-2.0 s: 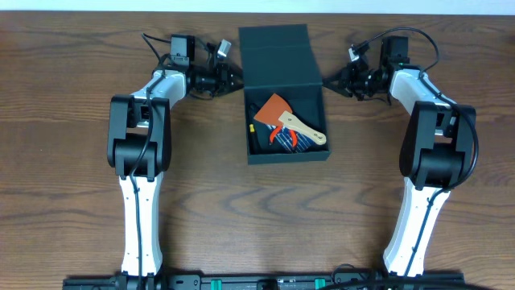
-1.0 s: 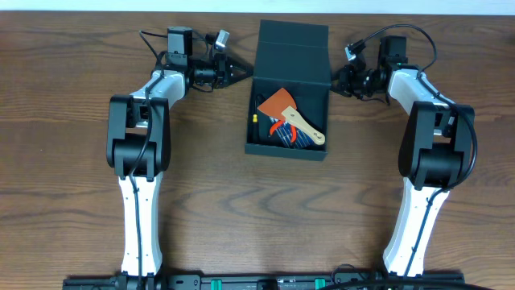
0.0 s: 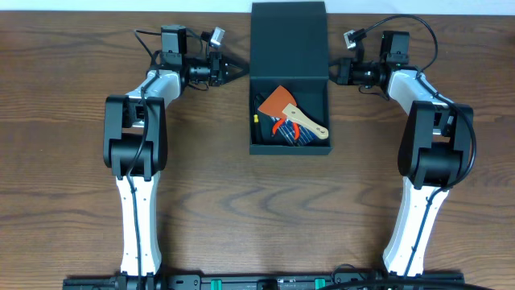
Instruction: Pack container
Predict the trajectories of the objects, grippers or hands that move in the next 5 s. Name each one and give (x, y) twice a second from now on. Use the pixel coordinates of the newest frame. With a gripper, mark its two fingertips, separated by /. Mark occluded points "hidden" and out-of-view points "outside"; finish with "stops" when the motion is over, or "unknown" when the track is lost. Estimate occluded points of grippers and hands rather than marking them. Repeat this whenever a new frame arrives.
dark green box with hinged lid: (290, 80) (282, 79) (272, 82) (272, 85) (274, 89) (277, 94) (283, 116) (286, 133) (286, 136) stops
robot's left gripper: (249, 71)/(249, 71) (254, 72)/(254, 72) (254, 73)/(254, 73) (252, 68)/(252, 68) (252, 58)/(252, 58) (269, 59)/(269, 59) (279, 54)/(279, 54) (277, 98)/(277, 98) (283, 116)/(284, 116) (286, 130)/(287, 130) (286, 143)/(287, 143)
robot's right gripper: (314, 70)/(314, 70) (310, 56)/(310, 56) (308, 58)/(308, 58) (312, 60)/(312, 60) (315, 61)/(315, 61) (317, 61)/(317, 61) (318, 60)/(318, 60) (318, 61)/(318, 61) (319, 78)/(319, 78) (327, 106)/(327, 106) (336, 103)/(336, 103)

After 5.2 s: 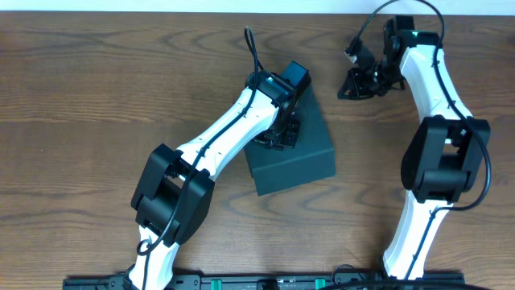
robot's left gripper: (286, 143)/(287, 143) (285, 142)/(286, 142) (199, 73)/(214, 69) (160, 74)/(199, 59) stops
robot's right gripper: (338, 96)/(338, 96) (330, 96)/(350, 93) (326, 99)/(353, 96) (325, 100)/(353, 100) (348, 106)/(384, 101) (334, 106)/(370, 96) (335, 106)/(371, 96) (340, 95)/(378, 85) (416, 59)/(483, 49) outside (443, 128)/(507, 129)

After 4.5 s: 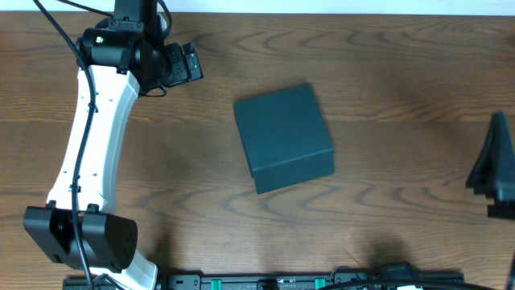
robot's left gripper: (160, 74)/(199, 59) (160, 74)/(199, 59) (160, 74)/(199, 59) (160, 74)/(199, 59) (160, 74)/(199, 59) (160, 74)/(199, 59) (160, 74)/(199, 59) (160, 74)/(199, 59) (160, 74)/(199, 59) (160, 73)/(199, 59) outside
robot's right gripper: outside (437, 130)/(499, 131) (387, 147)/(433, 146) (371, 153)/(414, 151) (365, 158)/(410, 152) (361, 162)/(405, 156) stops

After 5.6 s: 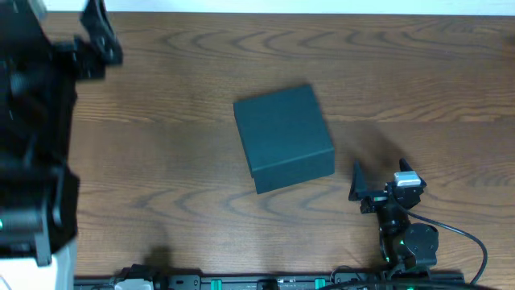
robot's left gripper: outside (64, 107)/(123, 99) (102, 146)/(147, 137) (107, 156)/(150, 147) (114, 161)/(154, 152) (115, 163)/(154, 154) (121, 164)/(160, 156) (122, 165)/(161, 158) (123, 163)/(167, 160) stops

